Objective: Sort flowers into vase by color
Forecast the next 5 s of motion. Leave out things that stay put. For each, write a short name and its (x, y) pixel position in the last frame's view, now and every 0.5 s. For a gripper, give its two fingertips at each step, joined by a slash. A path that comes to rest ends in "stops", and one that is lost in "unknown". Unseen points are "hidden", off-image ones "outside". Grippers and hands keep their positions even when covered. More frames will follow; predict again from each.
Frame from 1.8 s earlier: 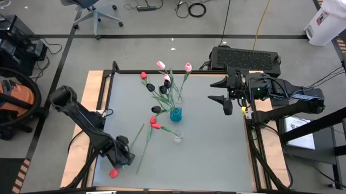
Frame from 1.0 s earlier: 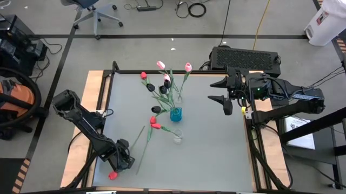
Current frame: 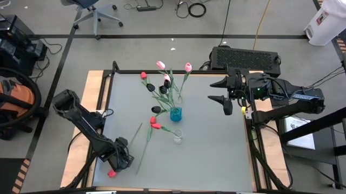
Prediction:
red tulip with green stem: (125, 151) (121, 145) (117, 138) (116, 132) (118, 128) (122, 121) (128, 116) (144, 116) (161, 112) (174, 110) (183, 105)
robot's left gripper: (122, 158)/(122, 158) (119, 152)/(119, 152) (114, 145)/(114, 145) (111, 139)/(112, 139) (113, 135)/(113, 135) (115, 126)/(115, 126) (123, 123)/(123, 124) (139, 122)/(139, 122) (151, 120)/(151, 121) (161, 122)/(161, 122) (175, 121)/(175, 121)
robot's right gripper: (208, 96)/(210, 86) (208, 96)/(210, 86) (208, 96)/(210, 86) (208, 97)/(210, 86) (208, 97)/(210, 86) (208, 97)/(209, 86) (207, 95)/(209, 85) (206, 94)/(208, 84) (213, 100)/(211, 90) (218, 96)/(214, 88) (210, 103)/(206, 94)

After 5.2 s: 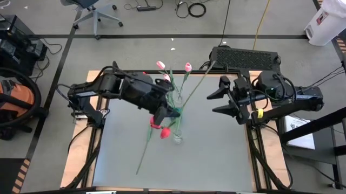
red tulip with green stem: (185, 103) (187, 96) (187, 95) (186, 90) (187, 94) (190, 98) (193, 103) (196, 108) stops
robot's left gripper: (178, 115)/(178, 115) (182, 105)/(182, 105) (182, 103)/(182, 103) (182, 98)/(182, 98) (181, 104)/(181, 104) (183, 108)/(183, 108) (185, 113)/(185, 113) (190, 115)/(190, 115) (191, 114)/(191, 114) (191, 115)/(191, 115) (191, 118)/(191, 118)
robot's right gripper: (212, 109)/(207, 98) (212, 110)/(207, 100) (209, 100)/(208, 86) (206, 97)/(210, 83) (204, 96)/(209, 87) (195, 105)/(199, 98) (195, 106)/(199, 99) (194, 109)/(199, 101) (194, 109)/(199, 101) (195, 107)/(198, 103) (196, 106)/(196, 106)

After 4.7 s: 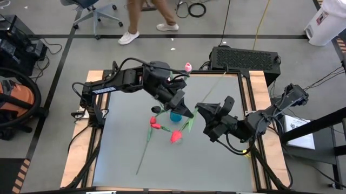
red tulip with green stem: (197, 109) (197, 111) (200, 111) (205, 109) (210, 101) (195, 99) (178, 107) (176, 109) (173, 111) (171, 113) (168, 117)
robot's left gripper: (191, 117)/(191, 117) (192, 118)/(192, 118) (195, 107)/(195, 104) (188, 62)/(186, 61) (154, 42)/(154, 44) (120, 48)/(122, 51) (113, 55)/(115, 59) (117, 57)/(118, 60) (121, 55)/(122, 58) (126, 58)/(127, 61) (126, 57)/(127, 61)
robot's right gripper: (196, 106)/(197, 104) (196, 106)/(196, 106) (197, 115)/(197, 115) (200, 117)/(200, 117) (206, 103)/(206, 103) (192, 103)/(192, 103) (176, 110)/(176, 110) (175, 112)/(175, 112) (172, 116)/(172, 116) (170, 116)/(170, 116) (169, 119)/(169, 119)

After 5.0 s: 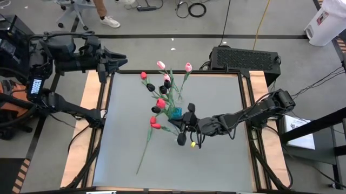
red tulip with green stem: (168, 117) (168, 119) (167, 120) (167, 122) (169, 126) (172, 130) stops
robot's left gripper: (126, 57)/(127, 61) (126, 57)/(127, 61) (126, 57)/(127, 61) (126, 57)/(127, 61) (126, 57)/(127, 61) (126, 57)/(127, 61) (126, 59)/(127, 63) (117, 76)/(118, 79) (94, 66)/(96, 68) (103, 71)/(106, 74) (116, 92)/(120, 94)
robot's right gripper: (169, 119)/(169, 119) (170, 121)/(170, 121) (167, 124)/(167, 124) (167, 125)/(167, 124) (167, 128)/(169, 122) (170, 131)/(173, 121) (177, 129)/(180, 117) (189, 118)/(192, 105) (214, 93)/(219, 81) (227, 84)/(233, 71) (226, 85)/(232, 72)

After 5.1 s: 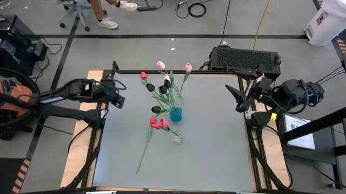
red tulip with green stem: (146, 143) (146, 143) (146, 143) (146, 143) (146, 143) (146, 143) (146, 143) (147, 144) (147, 144) (145, 144) (141, 136)
robot's left gripper: (117, 96)/(120, 97) (126, 113)/(129, 114) (136, 125)/(139, 126) (138, 134)/(141, 135) (145, 139)/(149, 140) (146, 139)/(149, 140) (147, 136)/(150, 138) (148, 138)/(151, 139) (148, 138)/(150, 139) (149, 139)/(149, 139) (144, 133)/(144, 133)

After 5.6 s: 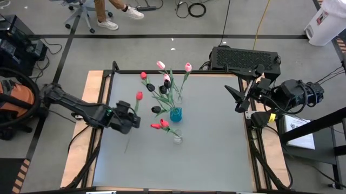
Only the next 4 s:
red tulip with green stem: (133, 120) (128, 101) (122, 81) (119, 70) (119, 65) (126, 66) (138, 68) (155, 73) (169, 82)
robot's left gripper: (136, 116)/(136, 116) (132, 99)/(132, 99) (124, 81)/(124, 81) (120, 67)/(120, 68) (120, 65)/(120, 66) (127, 67)/(127, 67) (141, 68)/(141, 69) (155, 71)/(155, 71) (171, 83)/(171, 84)
robot's right gripper: (225, 86)/(231, 73) (225, 86)/(231, 73) (225, 85)/(230, 73) (226, 85)/(230, 74) (225, 85)/(229, 74) (217, 86)/(221, 75) (211, 88)/(214, 76) (201, 85)/(205, 73) (198, 87)/(201, 76)

